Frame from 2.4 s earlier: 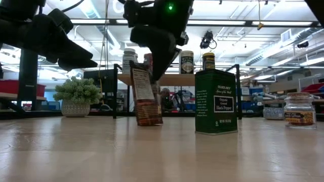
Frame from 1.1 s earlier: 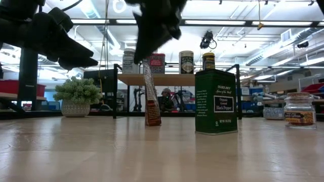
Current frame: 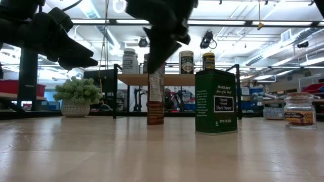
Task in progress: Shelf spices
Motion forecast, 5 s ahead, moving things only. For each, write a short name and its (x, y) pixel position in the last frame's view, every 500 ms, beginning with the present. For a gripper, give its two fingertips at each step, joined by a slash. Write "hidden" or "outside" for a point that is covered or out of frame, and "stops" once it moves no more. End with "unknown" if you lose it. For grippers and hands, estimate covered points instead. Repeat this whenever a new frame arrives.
red taco mix packet: (156, 94) (156, 94) (156, 94) (168, 95) (169, 96) (169, 96) (169, 96) (169, 96) (169, 96) (169, 96) (170, 81)
robot's right gripper: (150, 73)/(150, 73) (149, 72)/(149, 72) (133, 67)/(133, 67) (175, 81)/(175, 81) (193, 75)/(193, 75) (236, 29)/(236, 29) (221, 46)/(221, 46) (186, 48)/(186, 50) (164, 57)/(166, 63) (166, 75)/(168, 77) (173, 72)/(173, 72)

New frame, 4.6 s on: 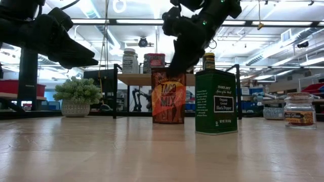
red taco mix packet: (169, 96) (170, 77) (197, 41) (207, 47) (209, 53) (201, 38) (188, 30) (173, 49) (169, 59) (169, 61) (170, 62)
robot's left gripper: (98, 62)/(93, 55) (98, 62)/(93, 55) (98, 62)/(93, 55) (98, 61)/(93, 54) (98, 60)/(93, 52) (98, 60)/(93, 51) (98, 60)/(93, 51) (98, 60)/(93, 52) (95, 66)/(88, 58) stops
robot's right gripper: (167, 77)/(168, 78) (173, 62)/(173, 62) (195, 24)/(195, 24) (213, 37)/(213, 37) (212, 46)/(212, 46) (204, 32)/(204, 32) (187, 16)/(187, 16) (171, 36)/(171, 36) (170, 49)/(170, 49) (171, 55)/(171, 55) (171, 57)/(171, 57)

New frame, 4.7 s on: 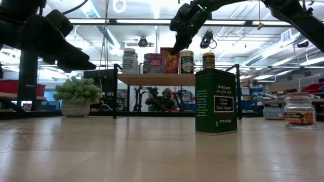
robot's left gripper: (95, 66)/(88, 59) (95, 66)/(88, 58) (95, 67)/(88, 58) (95, 68)/(88, 60) (94, 68)/(87, 61) (94, 70)/(87, 63) (94, 70)/(87, 63) (95, 67)/(88, 61) (97, 63)/(90, 56) (99, 56)/(92, 49) (101, 49)/(95, 42)
robot's right gripper: (171, 54)/(171, 54) (171, 59)/(171, 59) (171, 60)/(171, 60) (172, 58)/(172, 59) (178, 38)/(179, 39) (199, 36)/(199, 36) (223, 50)/(223, 50) (279, 52)/(279, 52) outside outside (315, 116)/outside

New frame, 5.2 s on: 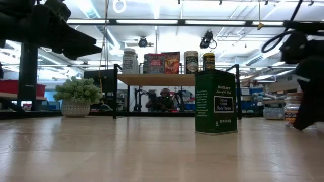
glass saffron jar with cork lid: (300, 111) (287, 108) (245, 76) (205, 52) (178, 61) (177, 66) stops
robot's right gripper: (299, 128)/(311, 124) (281, 123)/(286, 119) (244, 77)/(247, 78) (198, 57)/(200, 59) (173, 69)/(176, 70) (175, 74)/(179, 75) (183, 54)/(186, 56) (187, 55)/(187, 55) (176, 66)/(176, 66) (180, 71)/(180, 71) (200, 58)/(200, 58)

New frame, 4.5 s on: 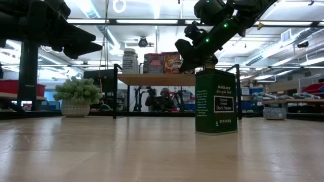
green black pepper tin: (216, 102) (216, 102) (216, 102) (216, 102) (215, 102) (213, 102) (209, 84) (206, 45) (211, 34) (207, 53) (207, 61)
robot's left gripper: (101, 46)/(94, 38) (101, 47)/(94, 38) (102, 42)/(97, 33) (102, 44)/(97, 35) (102, 43)/(97, 34) stops
robot's right gripper: (180, 71)/(180, 71) (200, 58)/(200, 58) (232, 52)/(232, 52) (256, 69)/(249, 73) (253, 101)/(230, 100) (231, 94)/(214, 96) (220, 87)/(209, 89) (214, 17)/(211, 21) (213, 34)/(214, 36) (207, 54)/(209, 55) (207, 54)/(209, 55)

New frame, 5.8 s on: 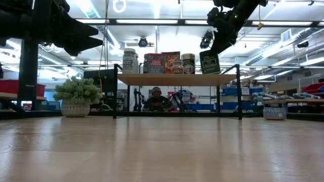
robot's left gripper: (102, 41)/(97, 32) (102, 41)/(97, 32) (102, 41)/(97, 32) (102, 41)/(97, 32) (102, 41)/(97, 32) (102, 41)/(97, 32) (102, 41)/(97, 32) (102, 41)/(97, 32) (102, 43)/(97, 32) (93, 36)/(88, 27) (87, 35)/(74, 22)
robot's right gripper: (209, 56)/(211, 57) (210, 56)/(212, 57) (211, 55)/(214, 56) (219, 49)/(222, 50) (220, 44)/(221, 45) (217, 62)/(217, 62) (218, 63)/(218, 63) (228, 29)/(228, 29) (244, 54)/(244, 54) (241, 48)/(241, 49) (239, 44)/(239, 45)

